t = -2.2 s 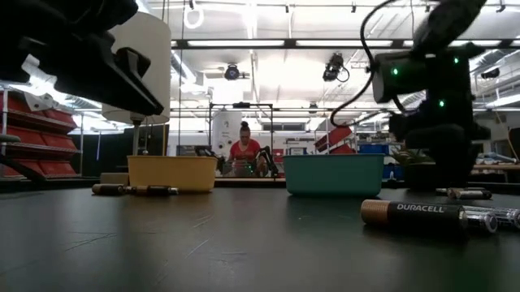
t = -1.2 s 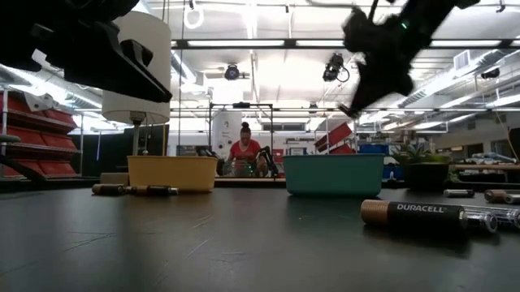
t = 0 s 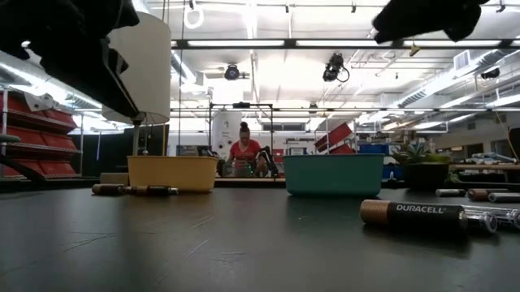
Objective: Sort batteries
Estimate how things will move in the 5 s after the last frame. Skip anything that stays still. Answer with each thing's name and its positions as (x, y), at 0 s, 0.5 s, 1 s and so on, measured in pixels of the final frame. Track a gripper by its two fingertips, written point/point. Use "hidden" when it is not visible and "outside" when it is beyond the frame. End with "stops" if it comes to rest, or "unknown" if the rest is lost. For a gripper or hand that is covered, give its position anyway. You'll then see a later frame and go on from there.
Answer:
black and copper battery: (153, 191) (153, 191) (153, 191) (153, 191) (154, 191) (168, 174) (182, 157) hidden hidden hidden hidden
small silver and black battery: (506, 197) (487, 196) (472, 194) (458, 193) stops
black and copper battery: (487, 195) (471, 193) (461, 192) (452, 191) stops
left gripper: (143, 118)/(136, 118) (143, 145)/(139, 145) (148, 167)/(149, 162) (154, 187)/(161, 176) (154, 193)/(161, 186) (167, 176)/(173, 172) (180, 152)/(185, 149) (167, 150)/(172, 146) (130, 166)/(139, 159) (94, 183)/(106, 173) (99, 194)/(112, 183)
right gripper: (377, 41)/(373, 24) (339, 23)/(334, 12) (337, 27)/(332, 18) (343, 36)/(340, 29) (343, 37)/(340, 30) (344, 39)/(340, 32) (344, 40)/(341, 33) (343, 40)/(339, 33) (341, 41)/(337, 33) stops

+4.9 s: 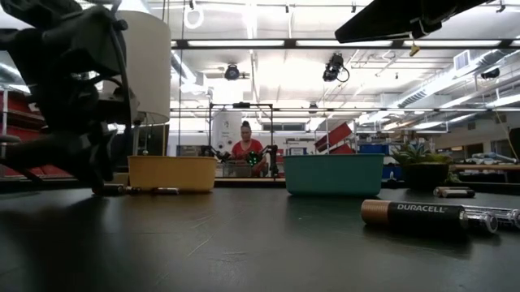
black and copper battery: (108, 190) (108, 190) (91, 191) (112, 191) (125, 191) (136, 191) (138, 191) (140, 191) (141, 190) (153, 181) (180, 157)
small silver and black battery: (166, 191) (166, 191) (166, 191) (166, 191) (168, 191) (170, 191) (170, 191) (170, 191) (170, 191) (185, 191) (205, 191)
left gripper: (98, 193)/(110, 180) (103, 195)/(116, 193) (97, 196)/(111, 193) (120, 178)/(130, 174) (130, 180)/(139, 173) (136, 187)/(145, 177) (135, 189)/(148, 182) (135, 191)/(150, 188) (135, 192)/(155, 191) (146, 185)/(164, 184) (173, 162)/(184, 160)
right gripper: (339, 42)/(335, 33) (339, 42)/(335, 33) (339, 42)/(335, 33) (338, 43)/(334, 34) (337, 44)/(333, 35) (335, 45)/(331, 36) (327, 53)/(323, 45) (318, 62)/(315, 54) (350, 84)/(347, 76) (397, 105)/(382, 97) (435, 129)/(410, 123)

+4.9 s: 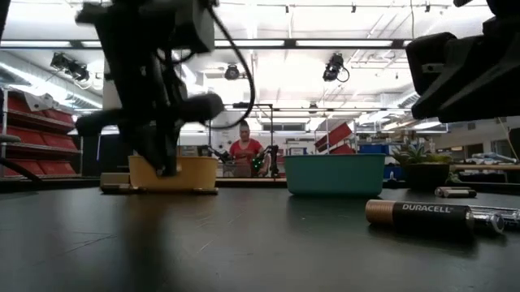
black and copper battery: (168, 170) (226, 102) (243, 105) (240, 101) (218, 140) (209, 156) (208, 158) (210, 182) (210, 193) stops
small silver and black battery: (460, 193) (460, 193) (460, 193) (460, 193) (460, 193) (500, 196) hidden hidden hidden hidden hidden
black and copper battery: (453, 191) (453, 191) (453, 191) (453, 191) (453, 191) (464, 192) stops
left gripper: (162, 174)/(173, 174) (218, 113)/(230, 105) (232, 118)/(246, 109) (232, 109)/(246, 104) (211, 148)/(221, 143) (202, 165)/(214, 158) (201, 167)/(213, 160) (203, 168)/(210, 161) (200, 172)/(205, 167) (194, 180)/(199, 174) (191, 184)/(196, 177)
right gripper: (441, 121)/(414, 114) (408, 164)/(396, 157) (461, 148)/(453, 144) (459, 179)/(451, 175) (446, 188)/(441, 185) (452, 196)/(447, 192) (441, 172)/(436, 168) outside outside outside outside

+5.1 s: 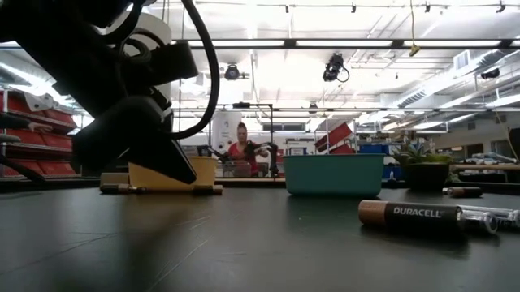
black and copper battery: (207, 190) (207, 190) (207, 190) (207, 190) (207, 190) (207, 190) (207, 190) (207, 190) (241, 164) hidden hidden
left gripper: (190, 184)/(196, 178) (214, 138)/(216, 132) (218, 127)/(214, 124) (202, 157)/(204, 157) (210, 175)/(214, 168) (218, 183)/(221, 177) (212, 191)/(214, 187) (208, 196)/(210, 192) (239, 168)/(245, 165) (179, 131)/(181, 128) (221, 140)/(216, 138)
right gripper: outside (368, 109)/(364, 102) (327, 121)/(322, 117) (346, 80)/(341, 74) (359, 78)/(357, 70) (367, 76)/(366, 67) (368, 75)/(366, 67) (368, 75)/(366, 67) (368, 75)/(366, 67) (370, 71)/(368, 64) (368, 71)/(368, 62)

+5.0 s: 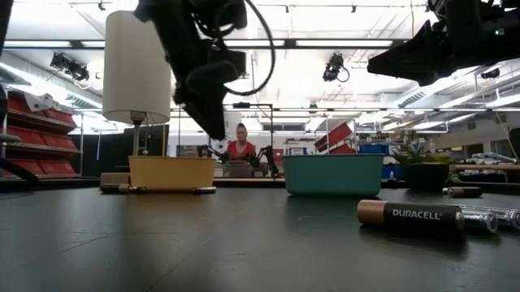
left gripper: (221, 140)/(216, 138) (211, 193)/(208, 191) (193, 192)/(203, 182) (188, 189)/(211, 179) (188, 194)/(214, 186) (197, 183)/(222, 174) (204, 177)/(226, 167) (217, 183)/(236, 167) (214, 183)/(233, 169) (212, 183)/(229, 170) (202, 187)/(225, 178)

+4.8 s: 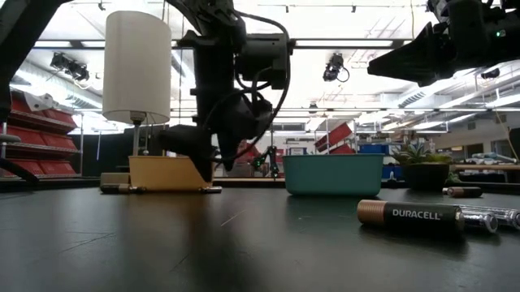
left gripper: (208, 182)/(228, 171) (192, 194)/(219, 188) (196, 192)/(222, 187) (196, 192)/(221, 188) (195, 192)/(219, 189) (195, 193)/(218, 190) (193, 195)/(217, 190) (201, 195)/(220, 185) (208, 186)/(224, 181) (214, 173)/(228, 176) (201, 164)/(217, 171)
right gripper: (368, 72)/(369, 62) (368, 71)/(369, 62) (368, 72)/(369, 62) (368, 72)/(369, 62) (368, 72)/(369, 62) (368, 72)/(369, 63) (368, 73)/(369, 63) (368, 73)/(369, 63) (369, 72)/(372, 63) (372, 71)/(377, 61) (374, 67)/(381, 57)

